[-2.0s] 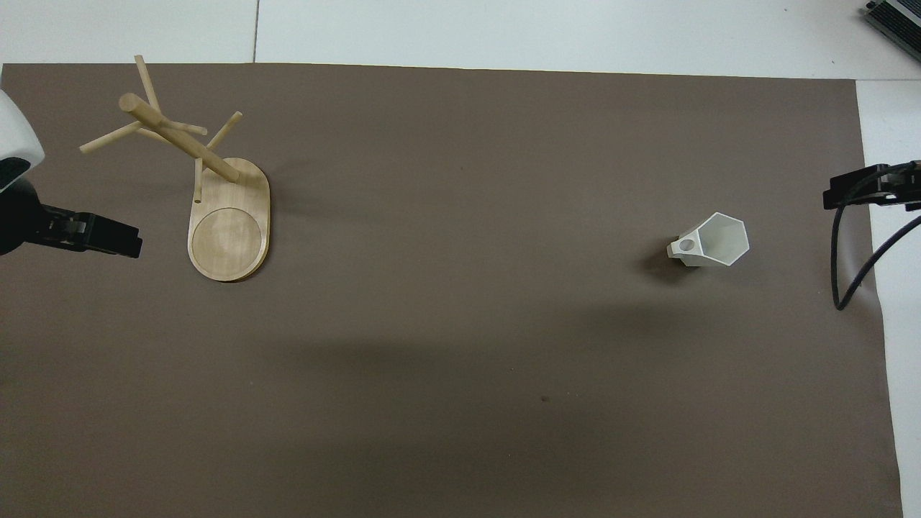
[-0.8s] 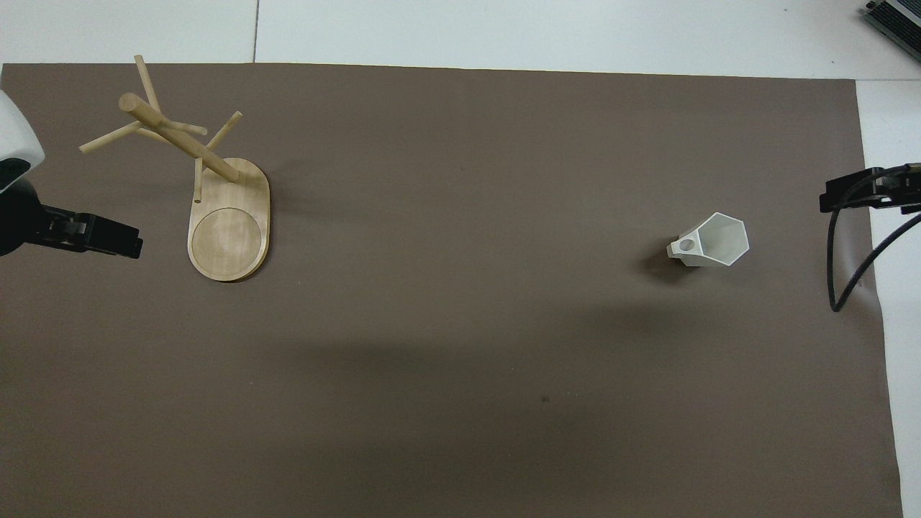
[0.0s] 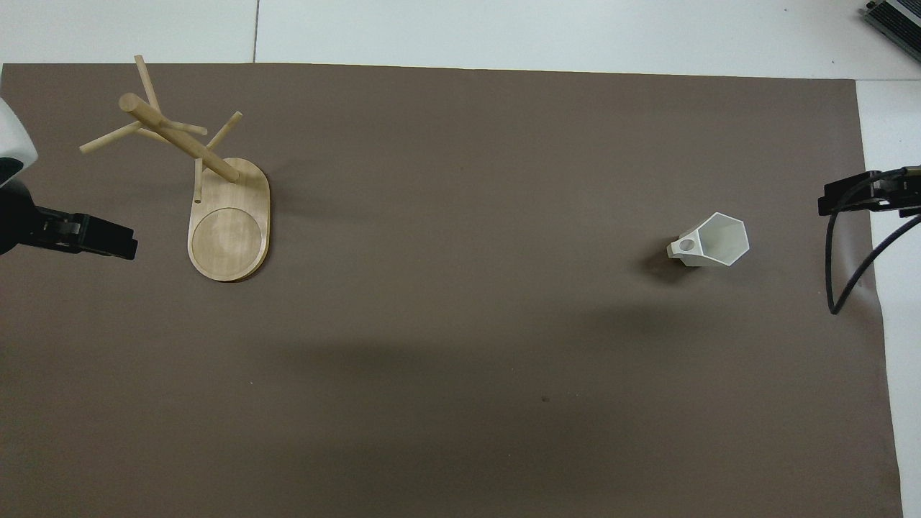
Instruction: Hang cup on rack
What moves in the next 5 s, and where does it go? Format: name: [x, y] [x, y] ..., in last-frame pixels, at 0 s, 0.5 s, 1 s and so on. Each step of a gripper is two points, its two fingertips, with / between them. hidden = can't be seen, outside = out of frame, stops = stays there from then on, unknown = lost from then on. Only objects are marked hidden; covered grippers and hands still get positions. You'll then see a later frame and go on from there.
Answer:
white faceted cup: [711, 240] [711, 240] [711, 240] [711, 240] [711, 240] [715, 236] [727, 223] [654, 202] [518, 185] [388, 176] [308, 178]
robot's left gripper: [125, 247]/[44, 237] [123, 248]/[42, 238] [125, 249]/[44, 239] [124, 251]/[43, 243] [121, 255]/[41, 247] [120, 256]/[40, 249] [120, 257]/[40, 249] [117, 257]/[37, 249] [143, 248]/[72, 224] [175, 258]/[133, 203] [167, 267]/[136, 195]
robot's right gripper: [902, 208]/[825, 206] [858, 212]/[789, 211] [804, 226]/[744, 226] [779, 233]/[724, 232] [759, 243]/[717, 240] [737, 246]/[733, 245] [770, 231]/[766, 231] [685, 213]/[682, 212] [546, 195]/[542, 194] [427, 192]/[423, 190] [351, 193]/[347, 191]

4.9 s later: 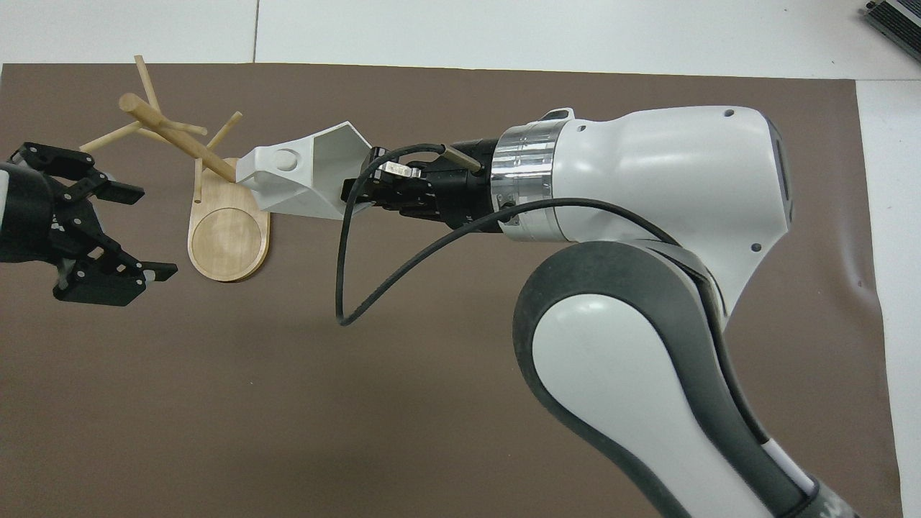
white faceted cup: [307, 174] [315, 197] [312, 202] [304, 209] [302, 210] [306, 208] [299, 206] [276, 179] [259, 190] [233, 191] [235, 183]
robot's left gripper: [165, 267]/[133, 197] [208, 256]/[178, 184] [251, 244]/[219, 171] [286, 258]/[257, 181] [295, 257]/[267, 180] [302, 250]/[282, 191] [296, 254]/[274, 198] [278, 234]/[249, 186] [267, 245]/[230, 209] [250, 245]/[206, 224] [260, 235]/[218, 223]
robot's right gripper: [352, 193]/[347, 191] [359, 216]/[355, 215] [360, 217]/[355, 215] [348, 228]/[343, 226] [348, 227]/[344, 226] [353, 224]/[348, 222] [364, 227]/[341, 219] [423, 209]/[361, 187] [598, 166]/[537, 152] [813, 145]/[746, 144] [904, 173]/[820, 180]

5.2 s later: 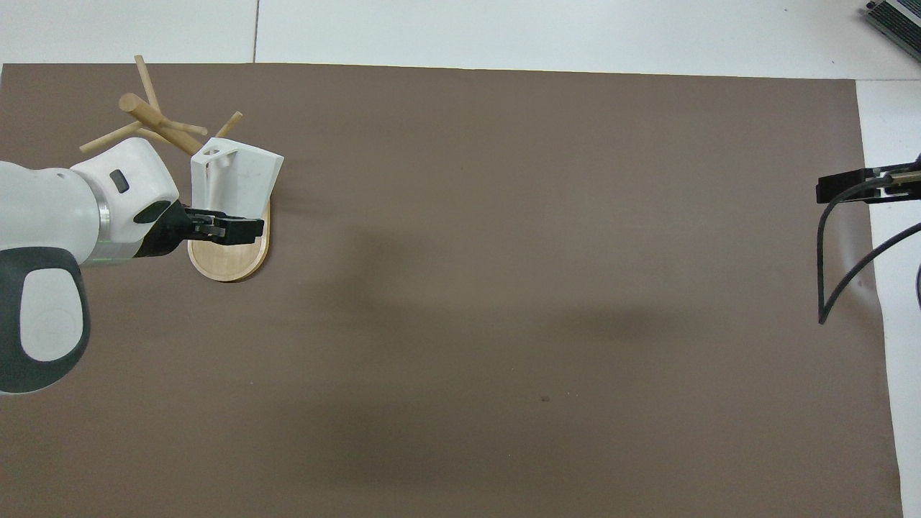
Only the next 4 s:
white faceted cup: [236, 180] [233, 158] [232, 150] [220, 149] [210, 139] stops
robot's left gripper: [256, 226]/[215, 217] [255, 199]/[217, 194] [259, 186]/[221, 188] [251, 180]/[216, 187] [249, 184]/[211, 195] [210, 193]/[157, 207] [153, 217]/[84, 221] [96, 215]/[11, 216] [92, 221]/[8, 224]
robot's right gripper: [907, 187]/[824, 192] [902, 202]/[820, 206] [900, 208]/[820, 210] [899, 210]/[819, 210] [899, 214]/[821, 213] [899, 214]/[820, 213] [900, 214]/[821, 213] [899, 222]/[820, 220] [897, 240]/[818, 238]

